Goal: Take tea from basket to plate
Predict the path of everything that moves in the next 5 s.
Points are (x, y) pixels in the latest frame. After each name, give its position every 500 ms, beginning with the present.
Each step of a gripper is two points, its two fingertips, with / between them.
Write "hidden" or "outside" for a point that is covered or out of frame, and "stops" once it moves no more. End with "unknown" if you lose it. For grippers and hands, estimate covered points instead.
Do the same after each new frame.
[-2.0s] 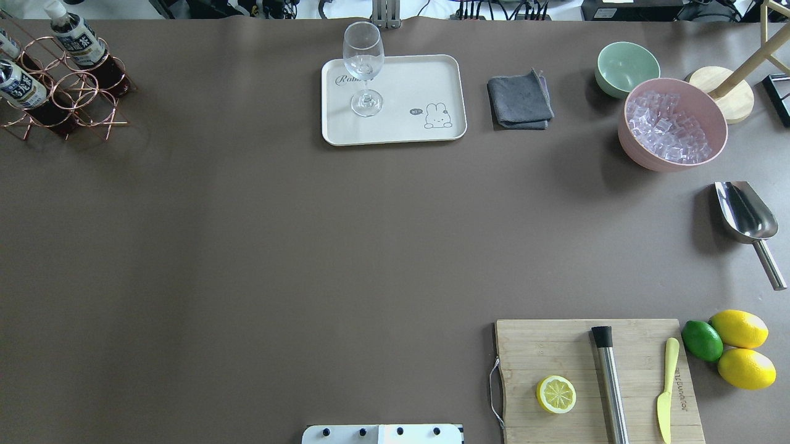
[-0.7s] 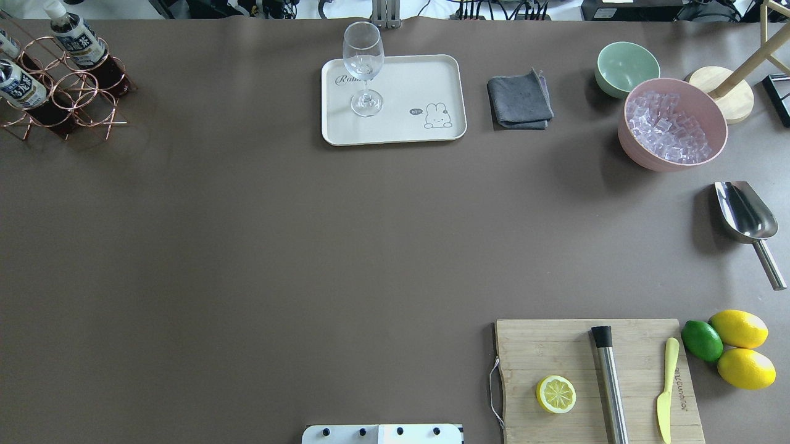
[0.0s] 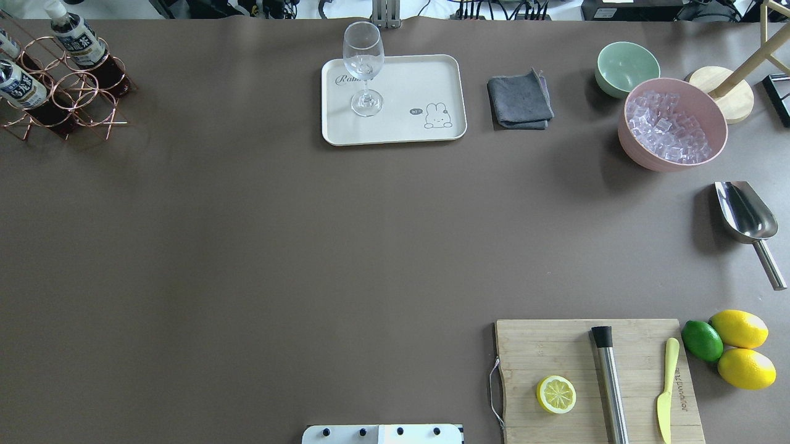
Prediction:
copper wire basket: (57, 86) (57, 86) (57, 86) (57, 86) (57, 86) (55, 86) (50, 88) (67, 126) (152, 167) (254, 205) (329, 241)
white-capped tea bottle: (90, 52) (90, 52) (90, 52) (90, 52) (90, 52) (88, 52) (82, 54) (103, 85) (198, 124) (302, 160) (378, 199)
white-capped tea bottle: (32, 95) (32, 95) (32, 95) (32, 95) (31, 95) (29, 94) (20, 95) (36, 130) (140, 176) (251, 219) (325, 258)
white-capped tea bottle: (11, 53) (11, 53) (11, 53) (11, 53) (10, 53) (9, 53) (3, 54) (8, 78) (91, 131) (192, 178) (269, 213)
robot's left gripper: outside outside outside outside outside outside outside outside (98, 97)/(98, 81) (211, 133)/(210, 117) (305, 184)/(304, 167)
robot's right gripper: outside outside outside outside (759, 163)/outside (669, 143)/(701, 118) (606, 154)/(625, 119) (580, 163)/(591, 120) (568, 170)/(575, 122) (562, 174)/(568, 126) (547, 195)/(549, 146)

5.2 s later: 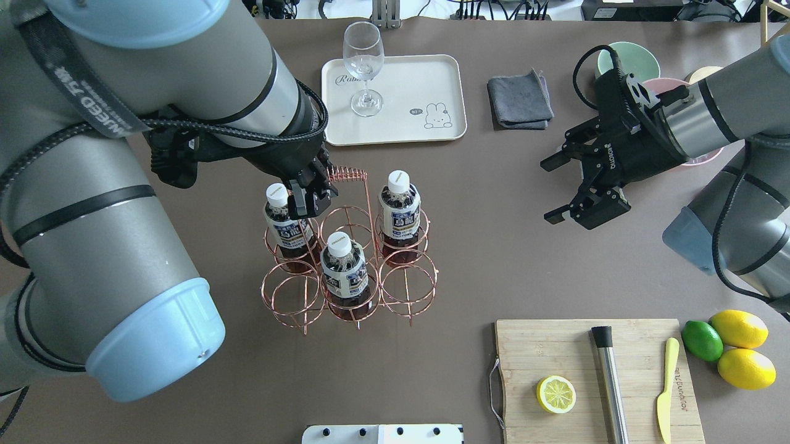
copper wire basket: (349, 258) (361, 251) (372, 244) stops
white-capped tea bottle: (400, 218) (410, 210) (421, 202) stops
white-capped tea bottle: (347, 276) (358, 268) (370, 260) stops
white-capped tea bottle: (290, 228) (303, 220) (315, 212) stops
robot's left gripper: (330, 196)/(329, 179) (359, 200)/(358, 184) stops
robot's right gripper: (546, 220)/(542, 172) (537, 213)/(535, 167) (530, 176)/(537, 128) (530, 170)/(539, 122) (521, 176)/(529, 128) (484, 195)/(492, 147) (461, 201)/(471, 155) (432, 202)/(443, 155) (413, 211)/(425, 165) (413, 205)/(425, 162) (410, 192)/(421, 153)

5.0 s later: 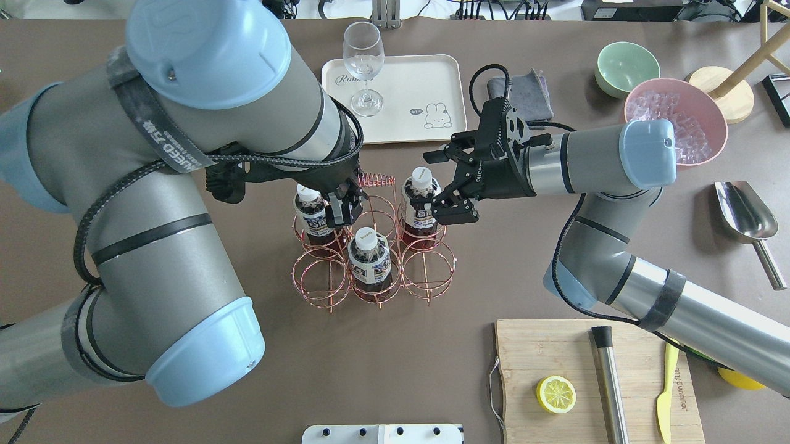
copper wire basket: (373, 248) (376, 243) (374, 241) (377, 239) (377, 241) (377, 243) (378, 243) (381, 242) (377, 234) (311, 205) (214, 158)
white-capped tea bottle: (420, 208) (419, 196) (419, 193) (420, 180) (432, 151) (459, 96) (473, 54) (459, 37) (445, 47) (433, 57) (418, 75)
white-capped tea bottle: (369, 264) (376, 259) (374, 258) (377, 257) (375, 258) (373, 263) (375, 262) (378, 261) (375, 255) (304, 224) (202, 173)
white-capped tea bottle: (316, 218) (314, 218) (314, 216) (314, 216) (316, 216) (320, 216) (320, 216) (321, 216) (318, 211) (254, 178) (160, 122)
robot's left gripper: (357, 198)/(356, 182) (357, 198)/(356, 182) (358, 200)/(357, 184) (359, 202)/(358, 187) (360, 204)/(359, 188) (360, 204)/(359, 188) (361, 204)/(359, 188) (356, 199)/(354, 183) (320, 171)/(320, 154) (248, 138)/(249, 122) (115, 73)/(117, 59)
robot's right gripper: (410, 194)/(422, 154) (412, 171)/(417, 155) (413, 171)/(419, 154) (418, 144)/(424, 127) (441, 91)/(448, 73) (479, 28)/(488, 11) outside (445, 13)/(458, 1) (439, 13)/(451, 1) (421, 34)/(433, 22) (415, 47)/(427, 36)

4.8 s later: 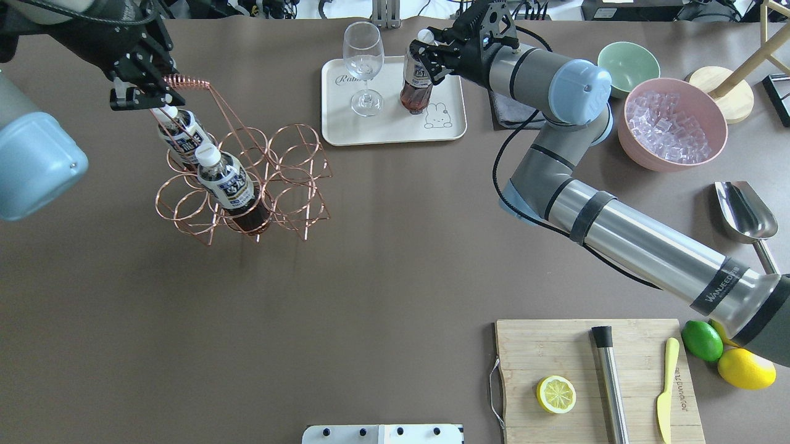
copper wire basket: (243, 174) (171, 134) (136, 115) (106, 96) (98, 93) (91, 92) (82, 88) stops
white-capped tea bottle: (232, 190) (158, 148) (121, 127) (88, 106) (79, 102) (71, 100) (61, 96) (59, 94) (57, 99) stops
white-capped tea bottle: (188, 141) (118, 96) (85, 78) (53, 59) (43, 57) (38, 57) (30, 54) stops
robot's left gripper: (165, 97)/(167, 82) (49, 36)/(52, 22) (13, 17)/(17, 4) outside outside outside outside outside outside outside outside
robot's right gripper: (415, 45)/(427, 33) (415, 50)/(428, 39) (414, 58)/(446, 29) (432, 46)/(462, 14) (477, 46)/(506, 14) (536, 52)/(565, 26) (627, 107)/(662, 91) (752, 163)/outside outside outside outside

